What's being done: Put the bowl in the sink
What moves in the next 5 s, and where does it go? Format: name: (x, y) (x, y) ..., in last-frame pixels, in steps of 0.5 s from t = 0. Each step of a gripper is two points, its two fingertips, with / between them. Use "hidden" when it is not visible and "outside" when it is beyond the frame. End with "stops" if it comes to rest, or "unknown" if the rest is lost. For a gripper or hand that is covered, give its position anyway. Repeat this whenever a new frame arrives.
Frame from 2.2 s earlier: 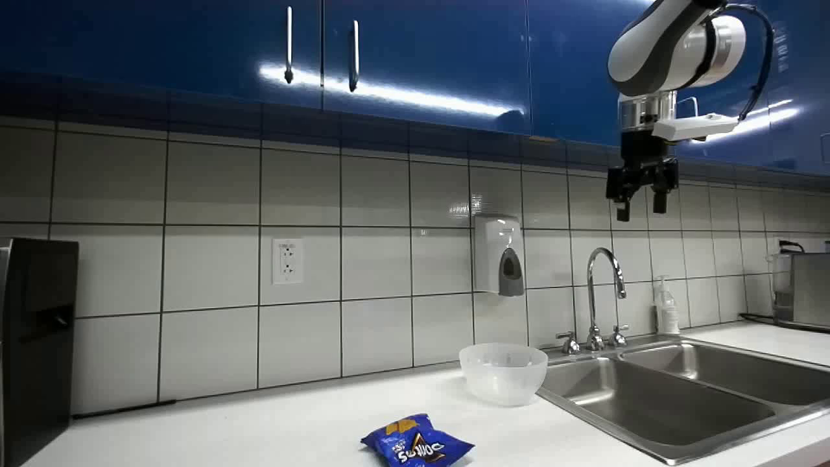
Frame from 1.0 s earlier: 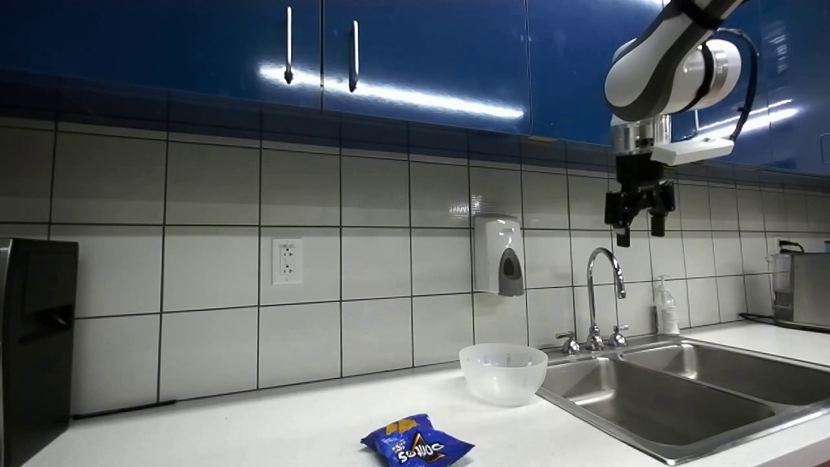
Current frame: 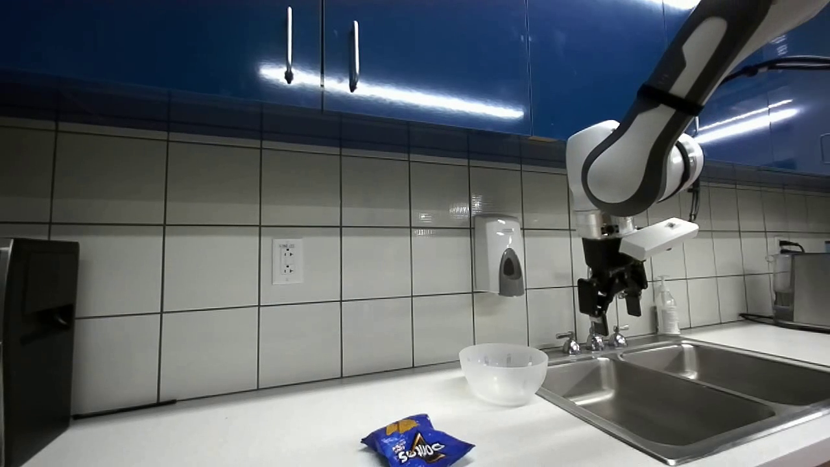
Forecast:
translucent white plastic bowl: (503, 374) (503, 374) (503, 374) (503, 374) (503, 374) (503, 374) (504, 374) (507, 375) (512, 373) (527, 352) (550, 336)
gripper: (632, 314)/(605, 333) (588, 325)/(562, 344) (550, 331)/(526, 350) (519, 345)/(494, 364) (497, 357)/(473, 375) (493, 365)/(470, 383) (489, 369)/(473, 382) (483, 377)/(481, 379) (483, 378)/(482, 379) (499, 357)/(498, 358) (521, 341)/(520, 342)

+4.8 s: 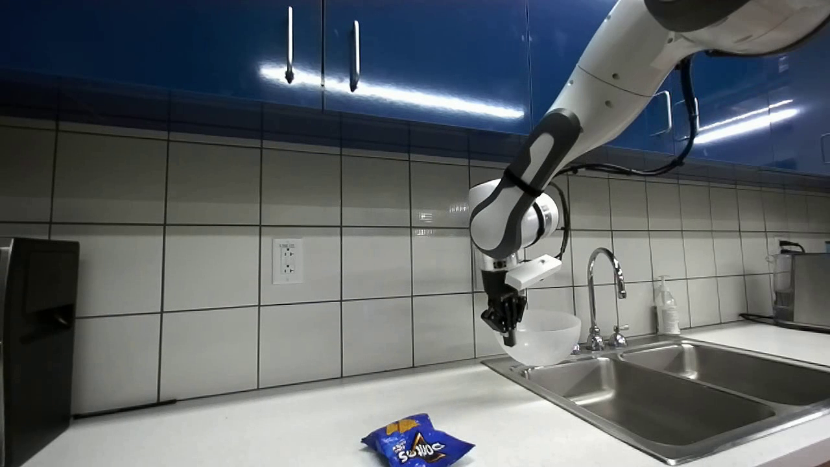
translucent white plastic bowl: (537, 337) (571, 334) (613, 336) (643, 342) (650, 353) (650, 366) (657, 381) (656, 393) (646, 404) (644, 409) (643, 413)
gripper: (510, 344)/(509, 345) (541, 340)/(540, 340) (578, 341)/(577, 342) (606, 346)/(605, 347) (611, 360)/(609, 361) (612, 375)/(610, 376) (619, 387)/(618, 387) (616, 398)/(614, 399) (607, 409)/(606, 409) (605, 414)/(604, 415) (607, 417)/(603, 419)

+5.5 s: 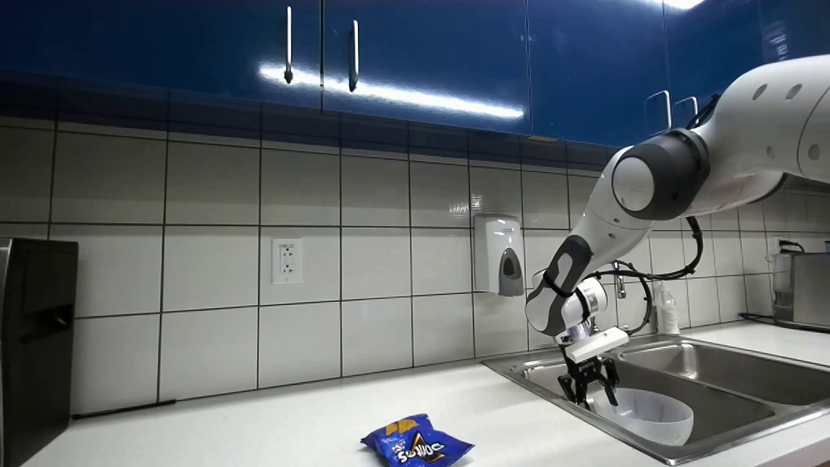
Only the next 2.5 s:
gripper: (613, 404)/(592, 416) (621, 383)/(593, 398) (628, 352)/(600, 364) (634, 335)/(604, 346) (650, 322)/(617, 334) (678, 329)/(645, 343)

